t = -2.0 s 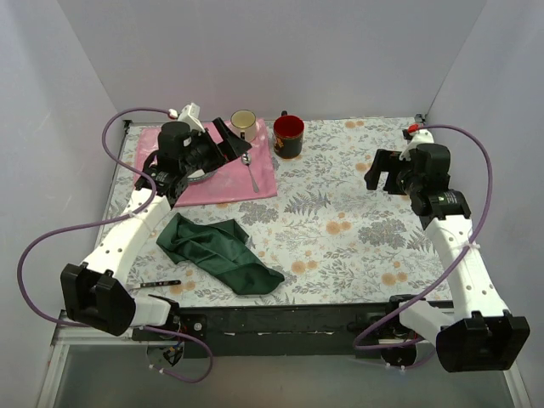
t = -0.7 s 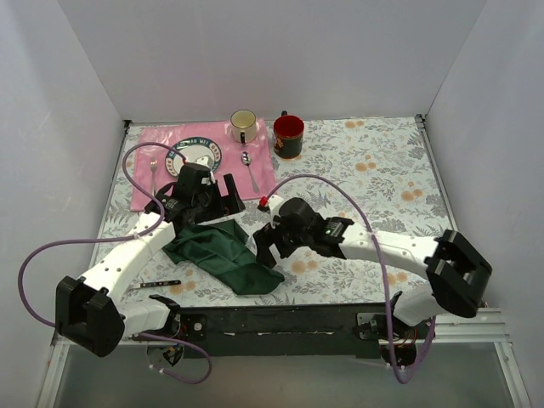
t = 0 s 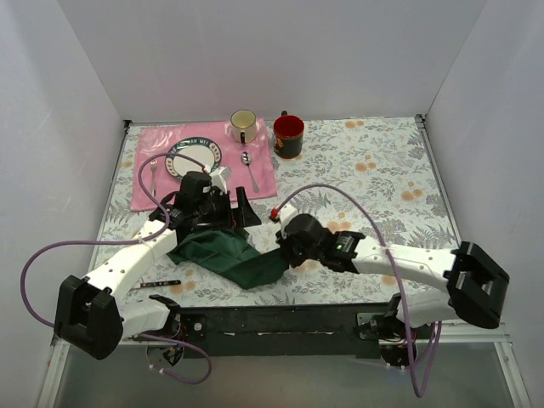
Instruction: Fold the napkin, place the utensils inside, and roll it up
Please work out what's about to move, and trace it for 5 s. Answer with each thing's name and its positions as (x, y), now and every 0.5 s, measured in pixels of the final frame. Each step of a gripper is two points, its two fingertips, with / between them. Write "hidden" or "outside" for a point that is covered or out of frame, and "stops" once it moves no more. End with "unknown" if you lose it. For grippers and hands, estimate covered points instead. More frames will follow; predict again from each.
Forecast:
dark green cloth napkin: (223, 253) (246, 235) (274, 230) (331, 207) (363, 181) (377, 187) (372, 177) (368, 180) (365, 182) (369, 181) (386, 199)
robot's left gripper: (240, 224)/(261, 221) (281, 226)/(301, 235) (306, 218)/(320, 228) (343, 180)/(347, 183) (352, 165)/(355, 168) (332, 214)/(344, 226) (335, 219)/(347, 230) (324, 194)/(342, 215) (335, 225)/(342, 232) (330, 213)/(331, 214) (307, 146)/(308, 148)
robot's right gripper: (282, 252)/(282, 252) (315, 205)/(315, 205) (325, 182)/(325, 182) (354, 96)/(354, 96) (406, 94)/(406, 94) (409, 89)/(409, 89) (413, 88)/(413, 88) (405, 88)/(405, 88) (402, 90)/(402, 90) (405, 91)/(405, 91) (496, 130)/(496, 130)

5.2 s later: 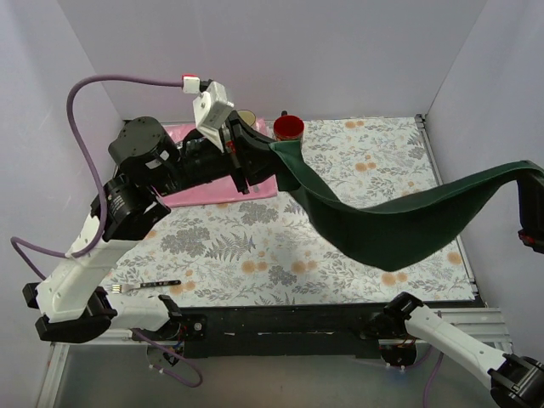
dark green cloth napkin: (398, 219) (315, 245) (313, 236) (315, 225) (316, 219) (317, 220) (353, 234) (357, 234) (357, 234) (357, 234) (354, 230)
robot's left gripper: (300, 149)/(301, 151) (296, 160)/(298, 160) (283, 174)/(285, 174) (272, 146)/(297, 150) (291, 185)/(318, 192) (287, 220)/(312, 226) (284, 213)/(310, 220) (278, 211)/(308, 215) (261, 200)/(293, 201) stops
robot's right gripper: (515, 154)/(515, 154) (402, 168)/(402, 168) (401, 178)/(401, 178) (379, 153)/(403, 150) (369, 220)/(395, 226) (374, 249)/(381, 253) (423, 244)/(423, 244) (341, 199)/(362, 204) (293, 195)/(301, 199) (290, 201)/(300, 207) (286, 199)/(296, 205)

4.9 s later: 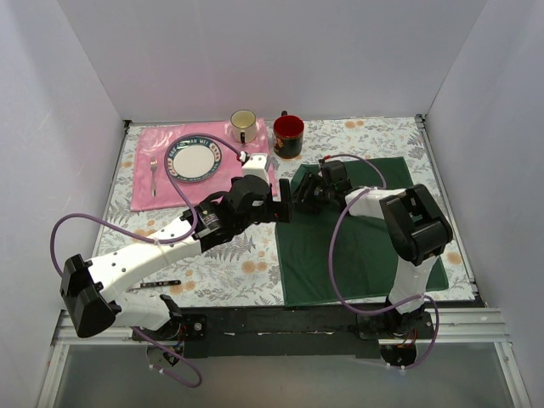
dark green cloth napkin: (355, 231) (347, 224) (347, 224) (347, 224) (350, 226) (354, 229) (354, 229) (360, 225) stops
robot's left gripper: (261, 201)/(293, 203) (259, 201)/(291, 203) (280, 213)/(307, 218) (295, 240)/(311, 245) (313, 253)/(329, 258) (317, 249)/(339, 255) (297, 210)/(323, 214) (241, 193)/(271, 189) (232, 196)/(262, 189) (242, 206)/(268, 197) (243, 203)/(269, 195)
robot's right gripper: (287, 201)/(297, 206) (251, 169)/(263, 168) (336, 199)/(355, 203) (386, 223)/(397, 228) (406, 235)/(416, 241) (391, 197)/(407, 203) (386, 191)/(394, 194) (394, 185)/(403, 188) (378, 186)/(399, 188) (310, 263)/(324, 253) (292, 291)/(299, 283)

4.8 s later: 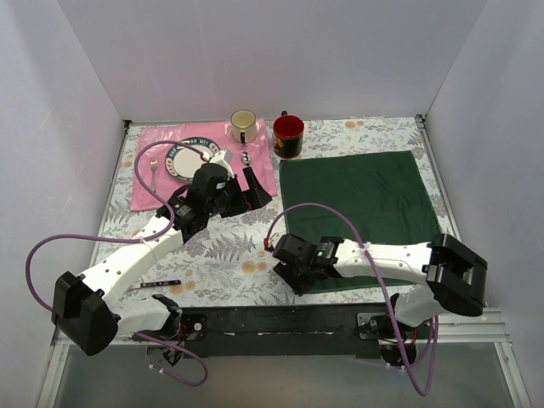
dark green cloth napkin: (361, 224) (361, 224) (361, 224) (360, 224) (369, 216) (378, 206) (382, 200) (383, 199) (384, 197) stops
robot's left gripper: (245, 204)/(271, 196) (243, 203)/(269, 195) (243, 203)/(269, 195) (243, 203)/(269, 196) (244, 203)/(270, 196) (254, 198)/(280, 194) (252, 193)/(280, 191) (254, 192)/(282, 189) stops
robot's right gripper: (295, 289)/(304, 278) (290, 292)/(296, 284) (290, 297)/(295, 290) (292, 292)/(292, 292) (322, 245)/(322, 245) (383, 186)/(383, 186) (397, 165)/(397, 165) (402, 151)/(402, 151) (404, 149)/(404, 149) stops

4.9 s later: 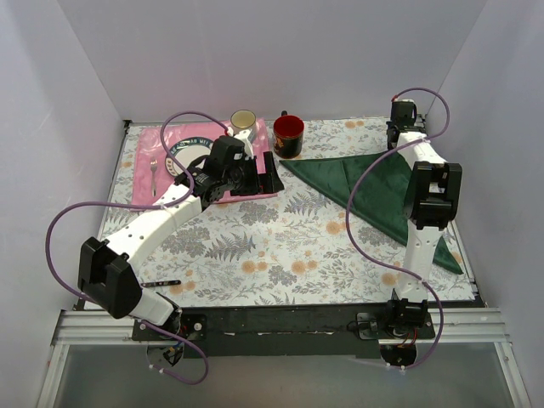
robot's left gripper: (255, 188)/(283, 186) (256, 188)/(284, 185) (256, 188)/(284, 185) (259, 189)/(287, 184) (301, 171)/(311, 170) (310, 168)/(317, 168) (313, 161)/(321, 162) (314, 158)/(322, 159) (306, 155)/(311, 156) (294, 160)/(296, 161) (310, 154)/(317, 157)
robot's right gripper: (403, 147)/(403, 147) (406, 147)/(406, 147) (405, 152)/(405, 152) (396, 154)/(415, 154) (392, 200)/(404, 203) (432, 241)/(437, 245) (443, 264)/(444, 266) (449, 267)/(452, 270) (427, 228)/(431, 231) (421, 225)/(425, 229) (426, 232)/(431, 235)

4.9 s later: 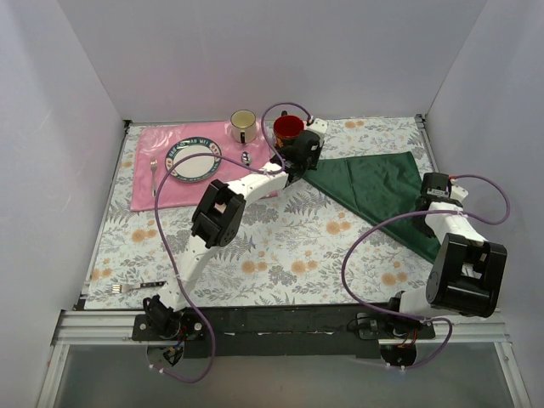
black-handled fork: (146, 286) (146, 286) (146, 286) (146, 286) (146, 286) (146, 286) (146, 284) (145, 282) (199, 244) (255, 208) (267, 207)
robot's left gripper: (309, 155)/(315, 157) (321, 146)/(329, 147) (301, 156)/(311, 156) (253, 173)/(271, 169) (153, 225)/(176, 202) (150, 286)/(158, 259) (163, 300)/(164, 279) (164, 283)/(164, 279) (203, 231)/(205, 228) (268, 225)/(271, 223) (277, 226)/(279, 224)
robot's right gripper: (424, 231)/(429, 234) (435, 253)/(439, 257) (449, 268)/(452, 272) (379, 186)/(389, 189) (297, 208)/(311, 205) (298, 211)/(311, 206) (302, 217)/(315, 211) (305, 215)/(318, 209) (295, 223)/(309, 215) (272, 245)/(283, 236) (279, 238)/(279, 238)

